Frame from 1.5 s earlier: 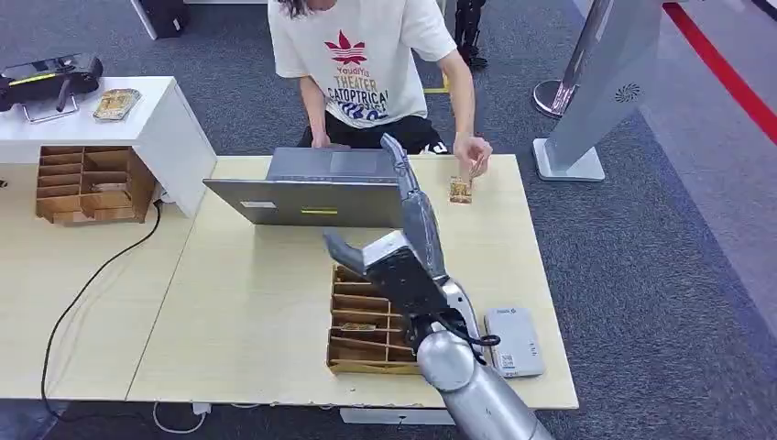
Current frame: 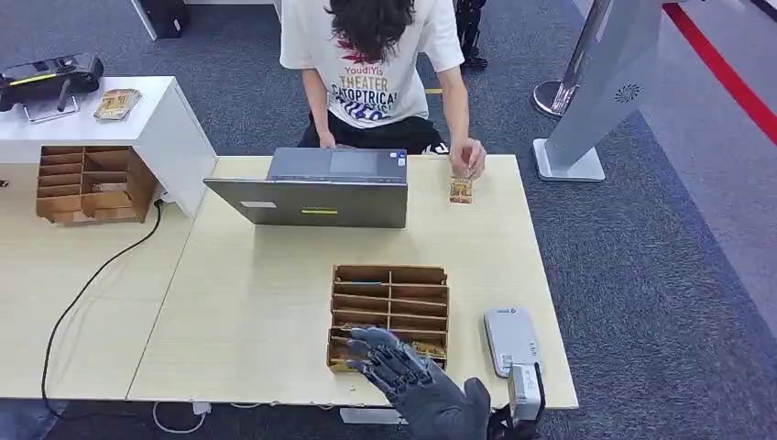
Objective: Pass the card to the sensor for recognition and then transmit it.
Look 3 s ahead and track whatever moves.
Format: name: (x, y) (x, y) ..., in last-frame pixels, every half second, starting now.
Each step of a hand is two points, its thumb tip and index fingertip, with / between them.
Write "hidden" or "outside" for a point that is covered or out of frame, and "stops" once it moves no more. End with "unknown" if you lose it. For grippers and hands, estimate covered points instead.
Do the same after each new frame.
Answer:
robot hand: (472, 382)/(353, 332) (467, 389)/(348, 343) (466, 396)/(347, 351) (465, 398)/(346, 355) stops
human hand on the right: (464, 168)/(471, 168) (467, 170)/(477, 171) (472, 177)/(481, 181) (478, 173)/(487, 174) stops

